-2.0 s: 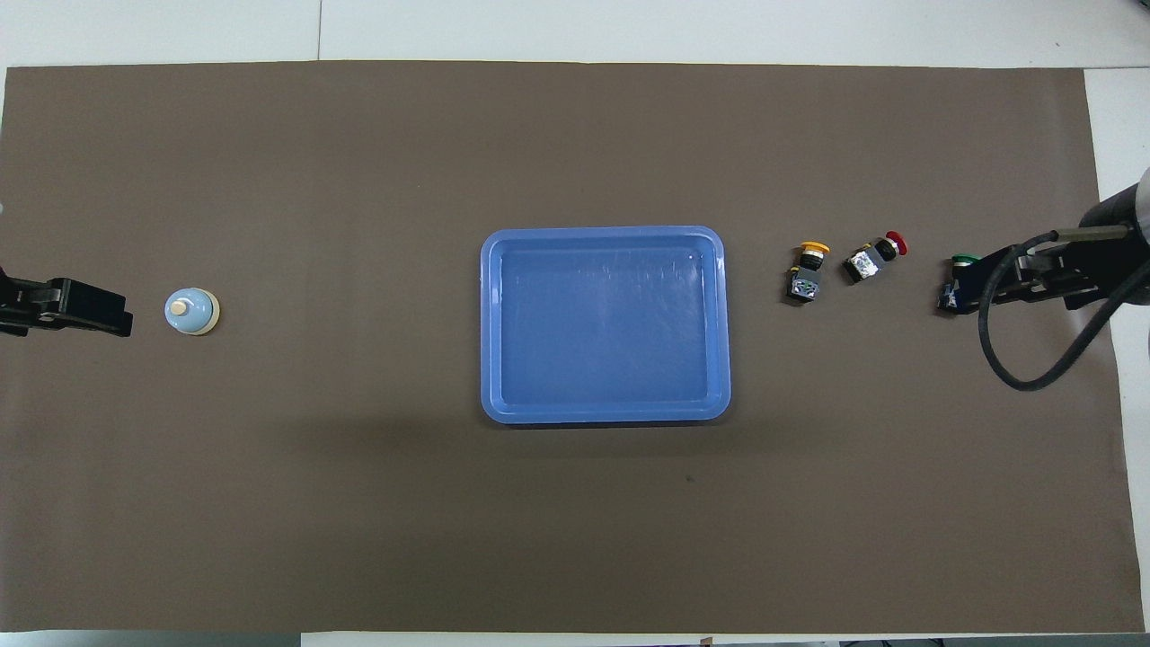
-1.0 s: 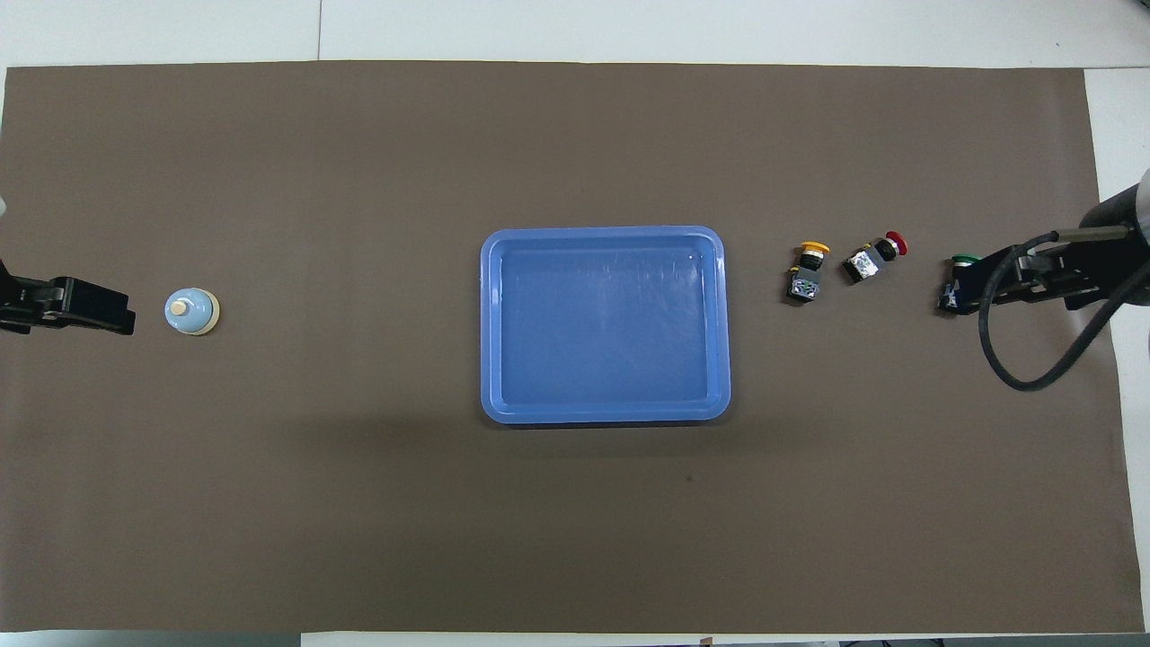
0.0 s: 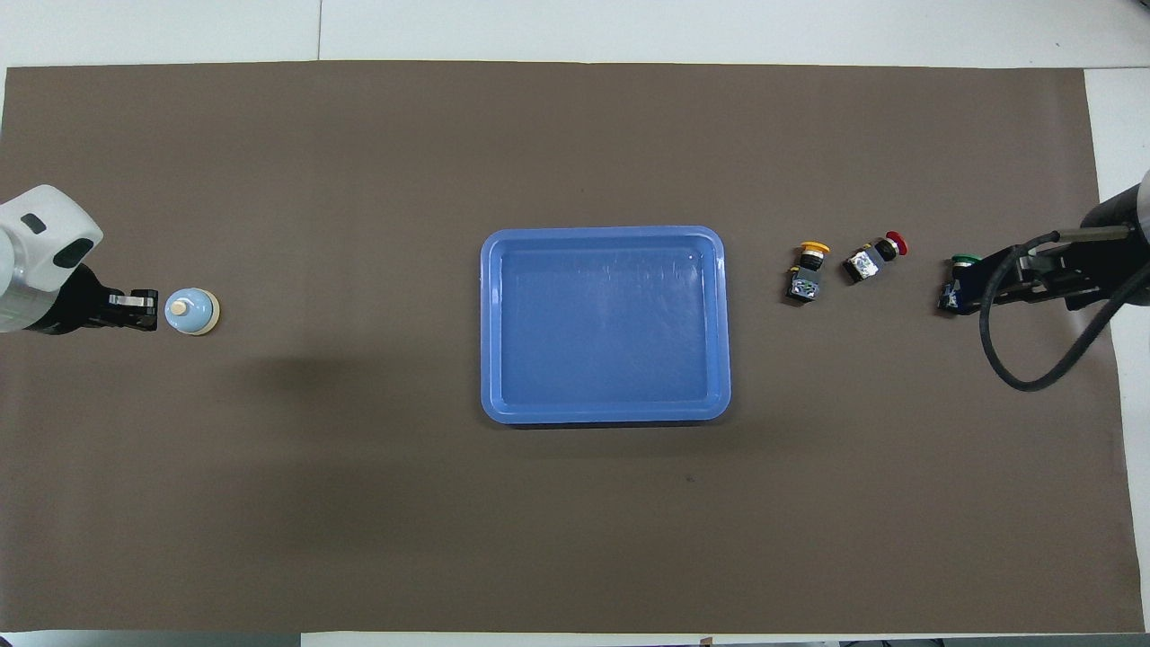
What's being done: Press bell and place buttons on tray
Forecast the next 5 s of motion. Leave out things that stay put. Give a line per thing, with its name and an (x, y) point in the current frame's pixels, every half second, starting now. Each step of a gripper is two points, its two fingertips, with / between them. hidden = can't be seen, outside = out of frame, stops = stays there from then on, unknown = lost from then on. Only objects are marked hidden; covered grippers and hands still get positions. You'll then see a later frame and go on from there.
robot's left gripper: (143, 317)/(142, 317) (171, 310)/(171, 310) (157, 300)/(152, 300) (112, 310)/(30, 312) (128, 314)/(38, 314) stops
robot's right gripper: (1069, 297)/(967, 302) (1069, 297)/(967, 302) (1069, 297)/(967, 302) (1067, 297)/(965, 302) (1006, 284)/(909, 283) (891, 281)/(816, 266) (837, 283)/(774, 268) (833, 279)/(775, 266) (814, 279)/(788, 271) (775, 252)/(744, 247) (680, 300)/(652, 302)

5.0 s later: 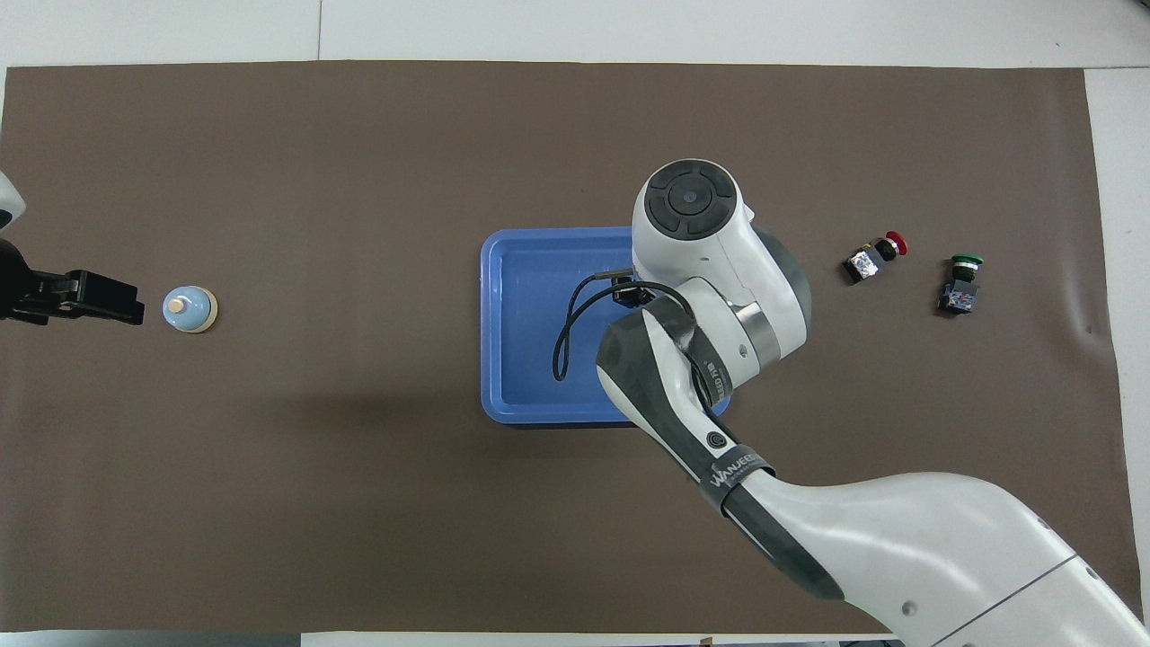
robot's right gripper: (680, 301)/(652, 303) (686, 319)/(647, 322) (710, 292)/(641, 294) (864, 253)/(789, 244) (964, 255)/(905, 227) (914, 262)/(867, 229) (887, 267)/(844, 234) (871, 276)/(849, 260) (843, 255)/(818, 240) (680, 291)/(650, 285) (627, 337)/(599, 342)

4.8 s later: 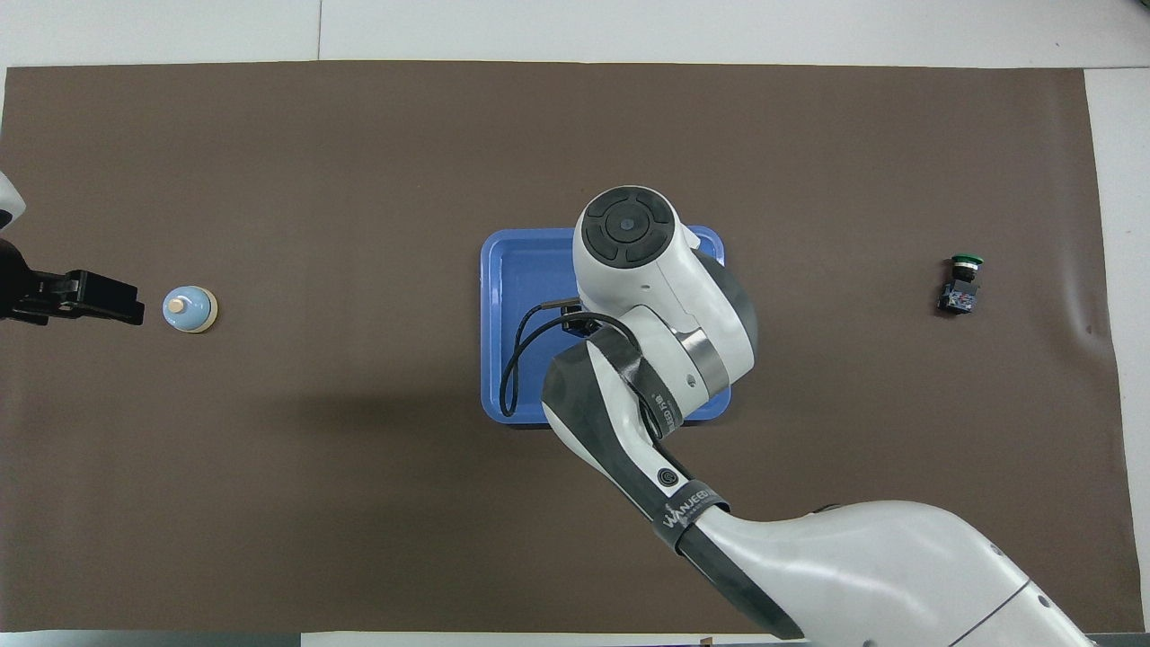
robot's right gripper: (634, 327)/(605, 330) (620, 357)/(593, 363) (622, 361)/(573, 367) (732, 296)/(661, 289) (949, 245)/(873, 240) (1010, 271)/(941, 263) (994, 283)/(931, 274) (965, 290)/(937, 285) (885, 247)/(852, 246) (659, 305)/(626, 305) (550, 342)/(519, 346)

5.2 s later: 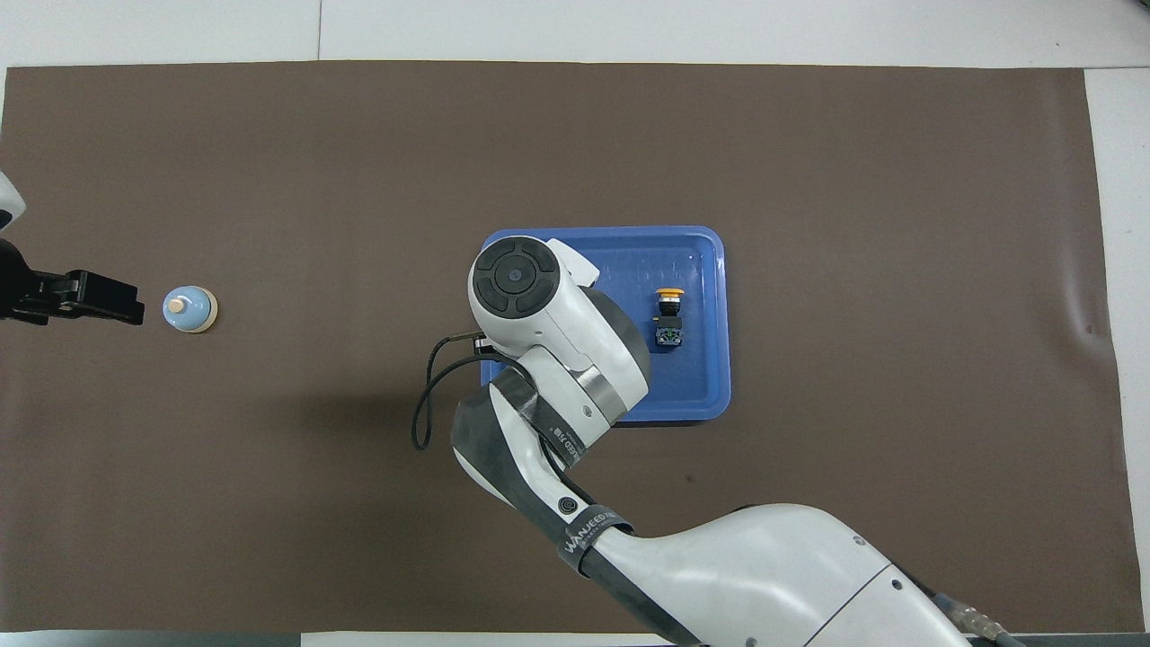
robot's right gripper: (548, 347)/(519, 351) (556, 351)/(515, 354) (659, 284)/(589, 277) (854, 231)/(777, 226) (966, 243)/(882, 243) (1079, 299)/(977, 301) (1097, 323)/(991, 325) (1108, 326)/(1002, 327) stops

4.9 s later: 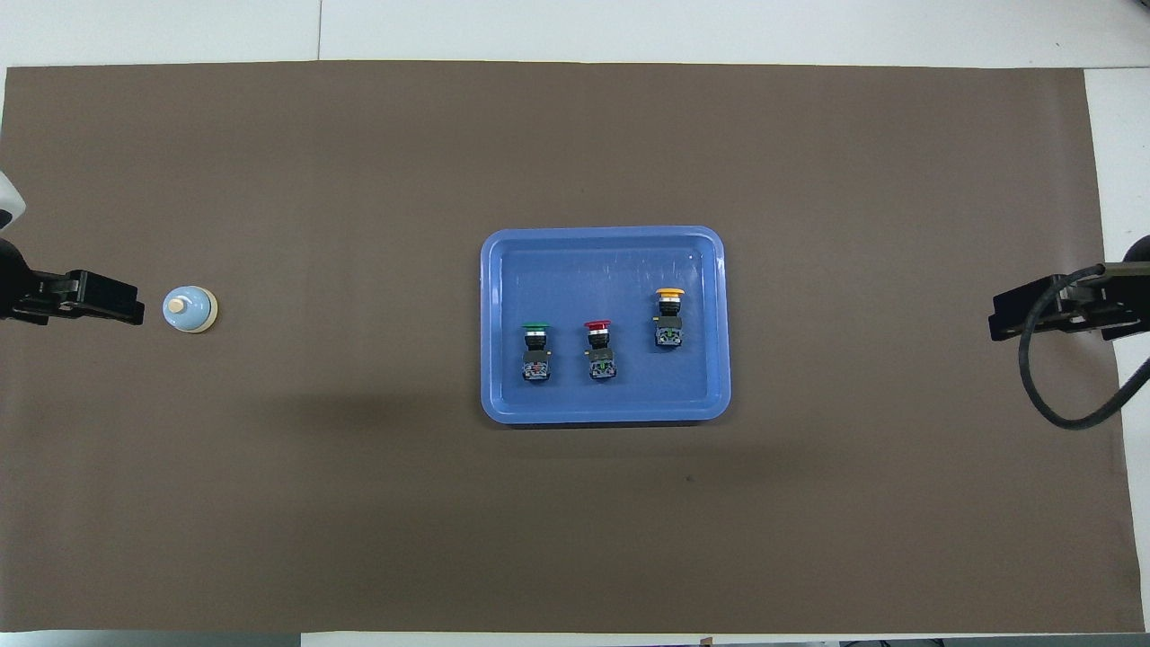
robot's left gripper: (129, 309)/(39, 311) (129, 309)/(39, 311) (129, 309)/(39, 311) (128, 311)/(65, 312) (144, 304)/(143, 304) (161, 283)/(161, 283) (169, 287)/(168, 287) (151, 276)/(126, 279) (106, 299)/(18, 307) (111, 314)/(20, 321) (102, 323)/(8, 330)

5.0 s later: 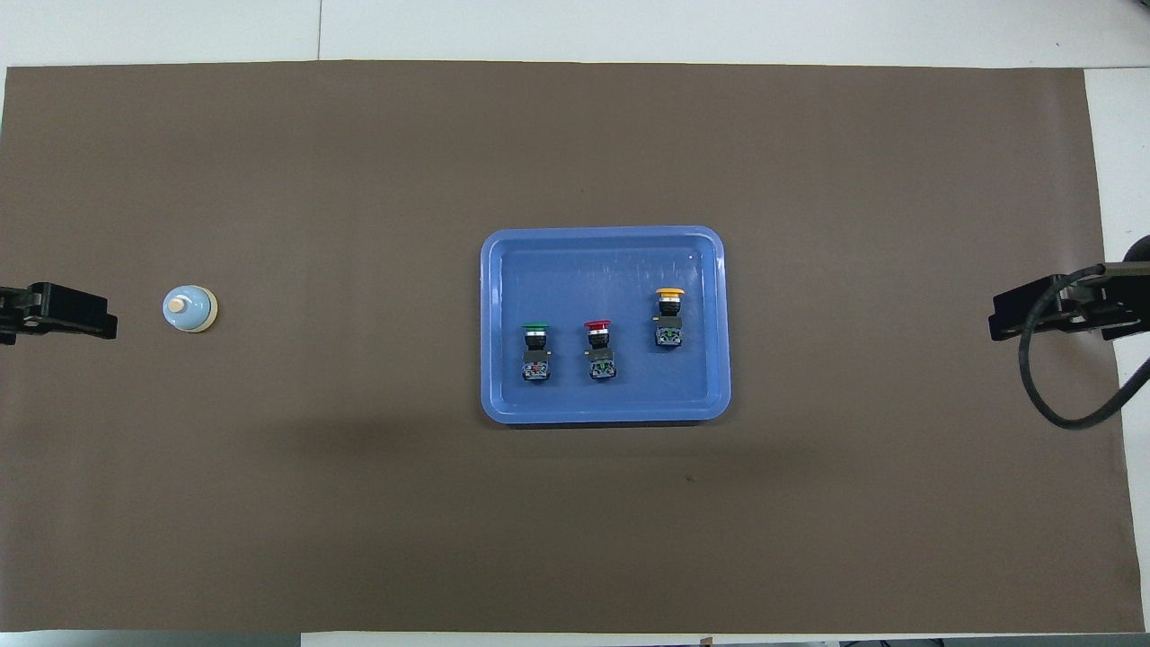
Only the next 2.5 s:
robot's left gripper: (102, 323)/(7, 330) (130, 323)/(35, 327) (123, 322)/(27, 326) stops

